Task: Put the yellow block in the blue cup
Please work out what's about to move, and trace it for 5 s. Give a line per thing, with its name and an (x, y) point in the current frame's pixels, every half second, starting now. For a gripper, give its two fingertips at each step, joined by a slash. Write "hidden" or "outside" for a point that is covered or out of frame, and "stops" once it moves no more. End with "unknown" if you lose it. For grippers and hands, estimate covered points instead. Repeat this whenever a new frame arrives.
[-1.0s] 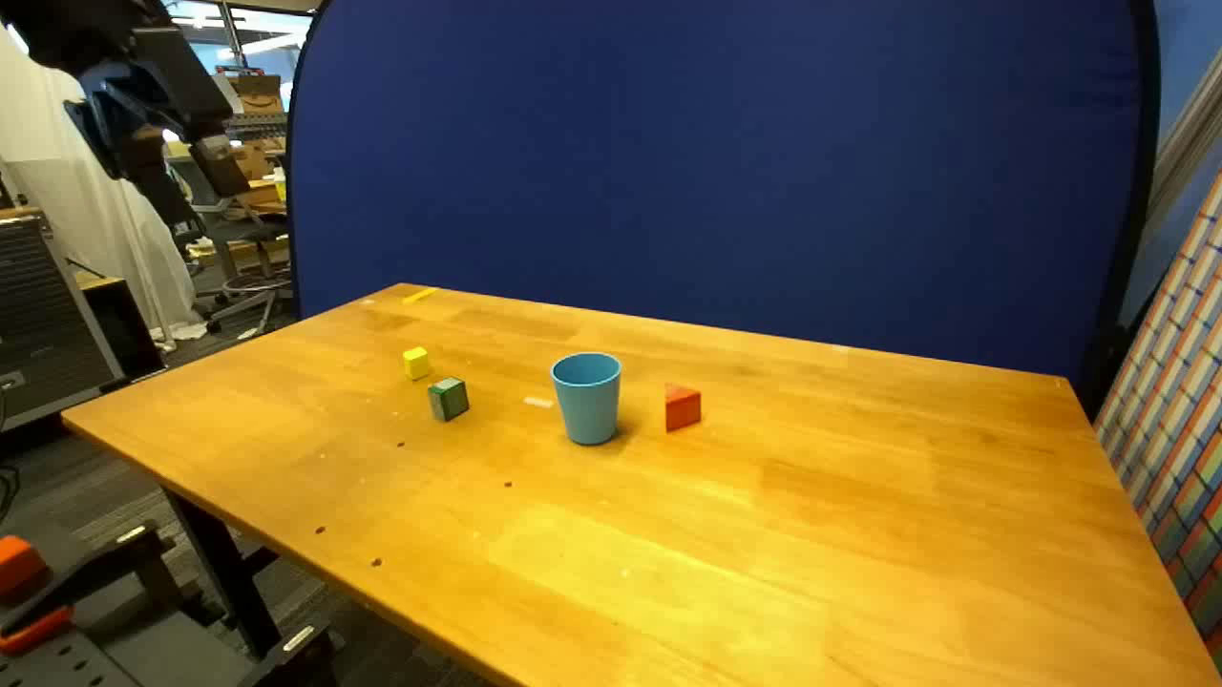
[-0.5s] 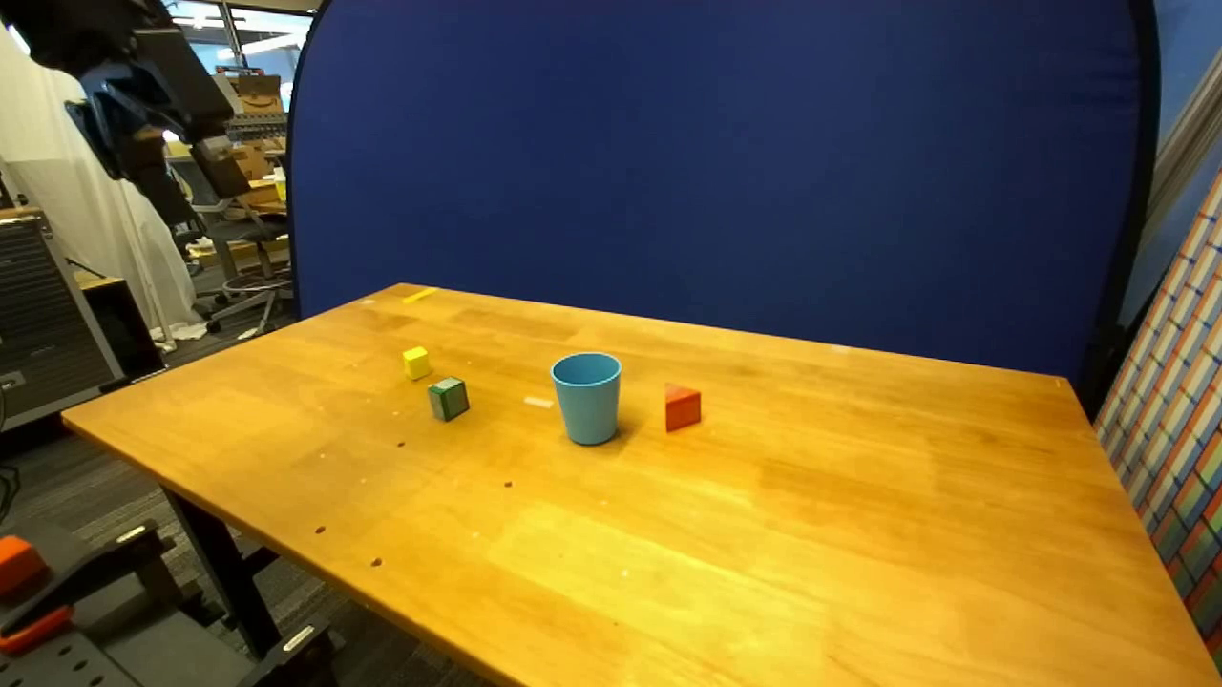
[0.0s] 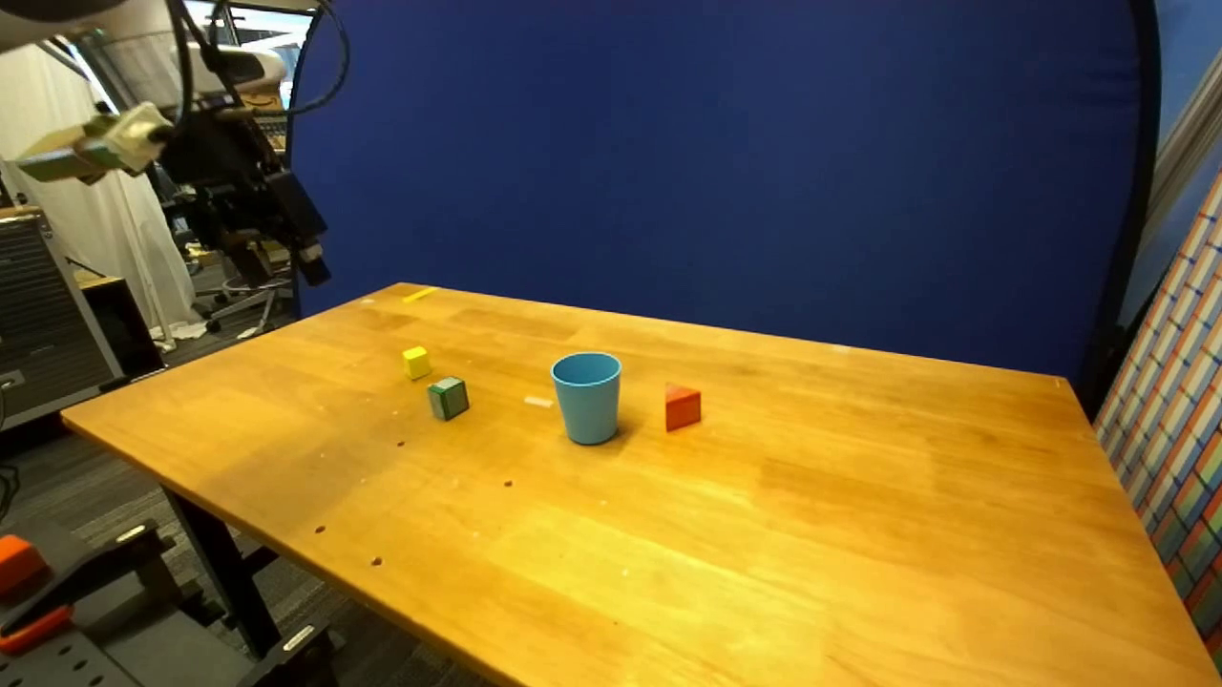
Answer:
yellow block: (416, 363) (416, 363) (416, 363) (416, 363) (415, 364) (404, 371) (398, 372) (438, 342) (508, 299) (562, 330) (594, 387)
gripper: (319, 281)/(263, 285) (381, 341)/(325, 337) (441, 377)/(391, 372) (442, 370)/(413, 368) (465, 354)/(432, 354) (458, 373)/(413, 371) (417, 380)/(390, 377) (439, 351)/(425, 351) (525, 294)/(512, 296) (567, 296)/(555, 298) (577, 315)/(552, 318)

